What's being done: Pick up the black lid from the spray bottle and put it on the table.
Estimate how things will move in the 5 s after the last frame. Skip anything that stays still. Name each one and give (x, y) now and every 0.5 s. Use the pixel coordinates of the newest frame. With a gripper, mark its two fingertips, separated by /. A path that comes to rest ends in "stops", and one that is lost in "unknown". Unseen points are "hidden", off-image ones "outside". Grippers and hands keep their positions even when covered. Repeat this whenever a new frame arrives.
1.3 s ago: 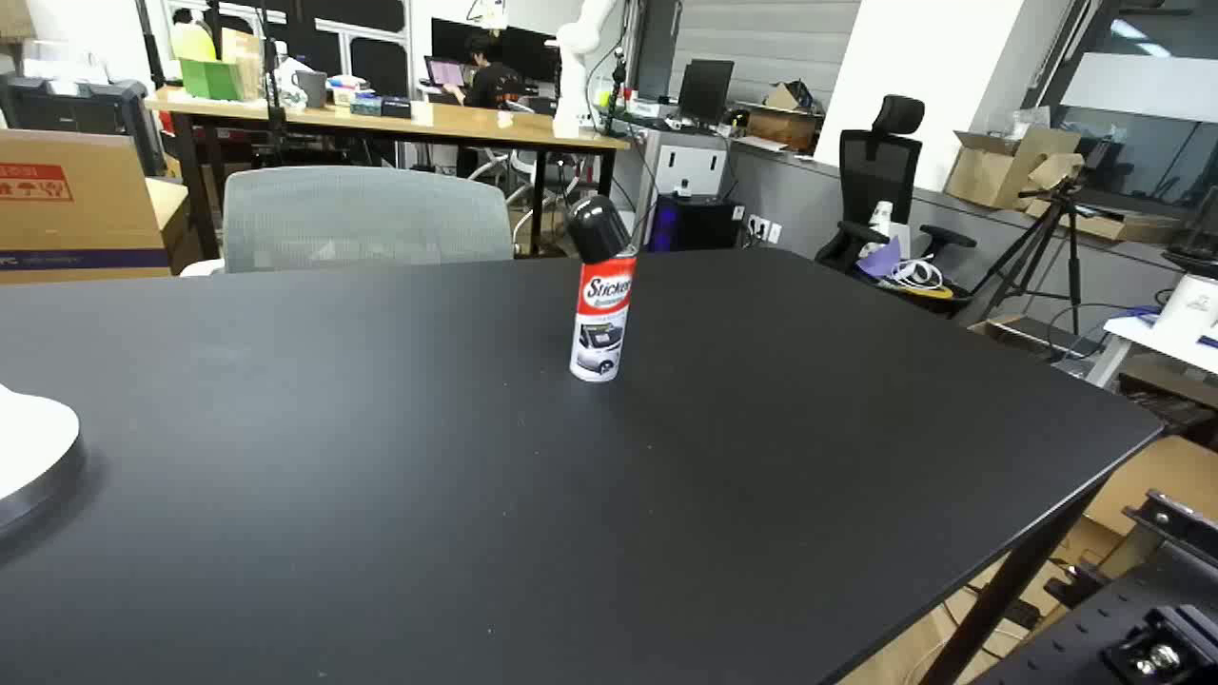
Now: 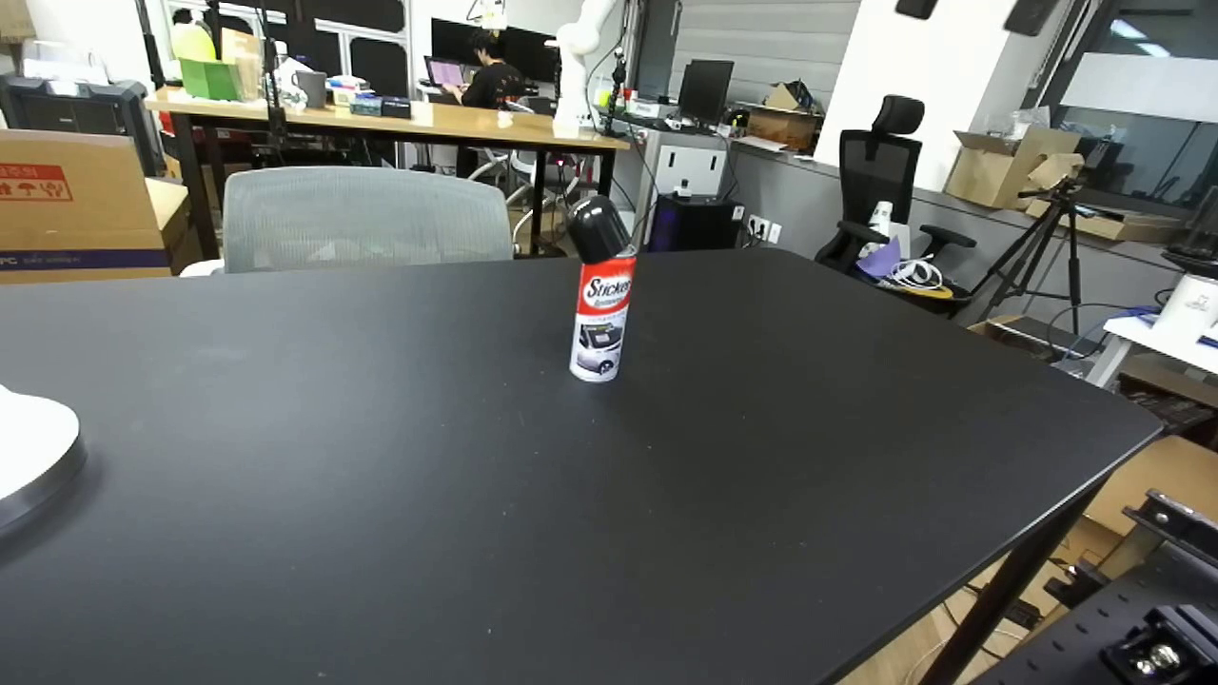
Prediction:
black lid: (598, 228) (598, 228) (598, 228) (598, 228) (598, 228) (598, 228) (599, 228) (597, 210) (607, 158) (677, 137) (738, 158)
gripper: (1016, 25)/(918, 11) (834, 108)/(754, 121) (731, 154)/(661, 176) (653, 171)/(582, 194) (621, 165)/(547, 188) (631, 185)/(558, 209) (626, 209)/(564, 231) (615, 211)/(572, 225) (615, 148)/(567, 154) (703, 125)/(652, 123) (776, 171)/(726, 169)

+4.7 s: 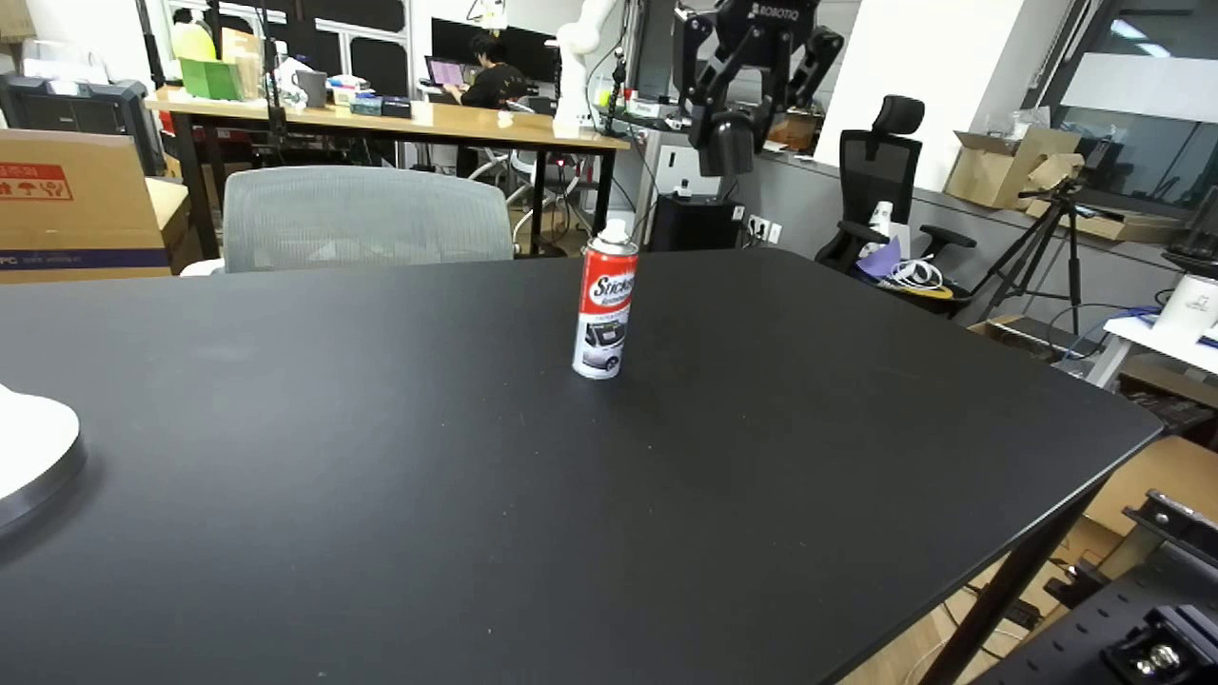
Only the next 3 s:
black lid: (725, 147) (749, 168) (757, 205) (746, 255) (743, 289) (748, 314) (753, 339)
gripper: (748, 145)/(697, 142) (776, 174)/(726, 172) (783, 194)/(735, 193) (766, 257)/(721, 255) (760, 286)/(717, 277) (767, 315)/(729, 301) (777, 352)/(728, 328)

